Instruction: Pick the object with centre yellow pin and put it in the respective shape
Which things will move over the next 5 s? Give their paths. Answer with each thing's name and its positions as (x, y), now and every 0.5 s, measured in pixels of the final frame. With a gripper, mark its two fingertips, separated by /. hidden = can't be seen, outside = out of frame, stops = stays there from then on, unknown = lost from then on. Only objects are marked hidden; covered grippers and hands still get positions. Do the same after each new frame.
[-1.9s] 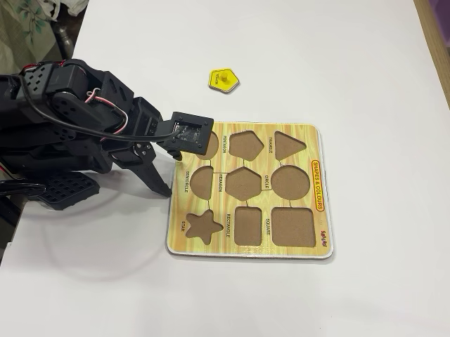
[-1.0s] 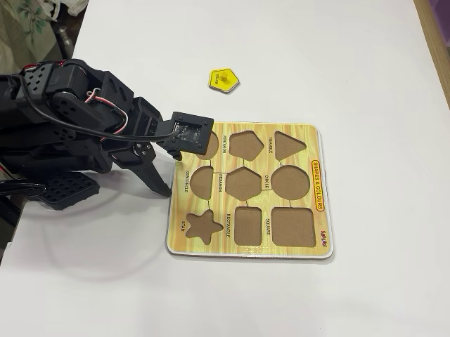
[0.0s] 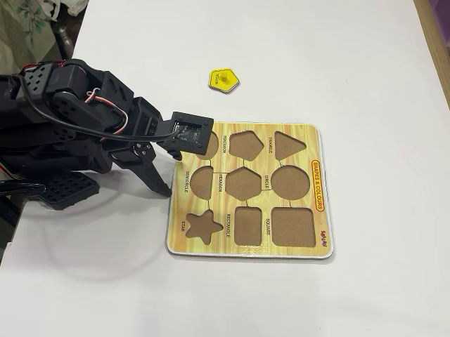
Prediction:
gripper: (181, 164)/(171, 196) (181, 164)/(171, 196) (177, 162)/(166, 194) (187, 144)/(175, 178) (217, 148)/(206, 181) (217, 149)/(209, 180) (237, 124)/(236, 155) (231, 99)/(223, 127) (225, 81)/(221, 107) (226, 79)/(222, 105) (223, 63)/(222, 89)

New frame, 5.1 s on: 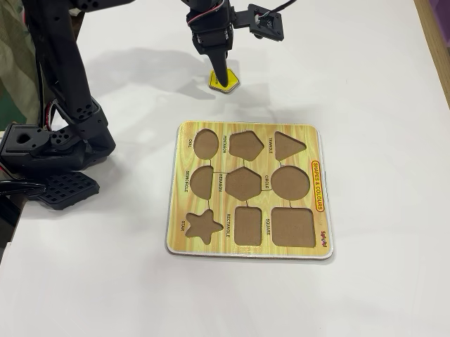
gripper: (223, 63)/(222, 89) (228, 66)/(227, 91) (229, 70)/(227, 95) (226, 75)/(225, 99) (226, 75)/(225, 90) (226, 75)/(226, 83) (226, 75)/(226, 78) (224, 80)/(224, 80) (224, 81)/(223, 97) (223, 77)/(222, 94) (215, 76)/(214, 93)

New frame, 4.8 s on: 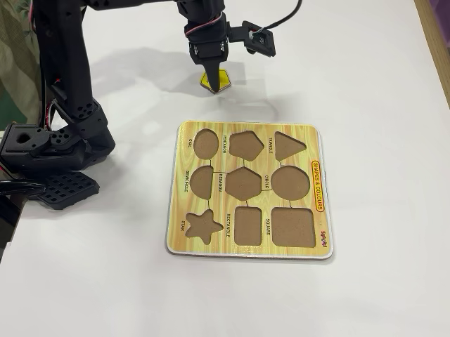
yellow pentagon puzzle piece: (216, 80) (216, 81) (216, 81) (218, 81) (219, 81) (221, 77) (222, 77) (225, 79) (231, 87) (234, 107) (231, 125)
gripper: (215, 76)/(214, 93) (215, 76)/(214, 92) (213, 80)/(213, 96) (213, 79)/(213, 79) (213, 79)/(213, 79) (224, 72)/(224, 80) (221, 76)/(221, 83) (221, 76)/(221, 80) (231, 90)/(230, 94) (241, 101)/(240, 105) (228, 122)/(229, 127)

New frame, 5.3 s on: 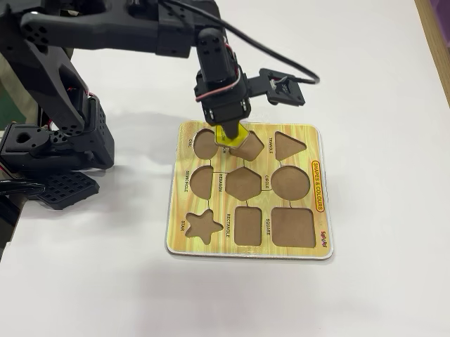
yellow pentagon puzzle piece: (231, 133) (228, 153) (240, 133) (243, 135) (247, 138) (248, 141) (246, 144) stops
gripper: (230, 132)/(231, 137) (227, 149)/(227, 154) (237, 130)/(238, 135) (232, 139)/(233, 144) (245, 136)/(247, 141) (242, 140)/(244, 144) (243, 140)/(244, 144) (243, 140)/(244, 147) (248, 135)/(253, 159) (248, 112)/(254, 138) (227, 107)/(232, 134)

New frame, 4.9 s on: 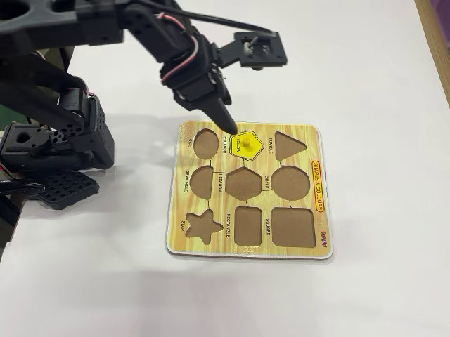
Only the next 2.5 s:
gripper: (231, 108)/(235, 134) (207, 119)/(201, 147) (202, 131)/(194, 160) (199, 146)/(191, 174) (199, 156)/(189, 184) (182, 162)/(173, 188)

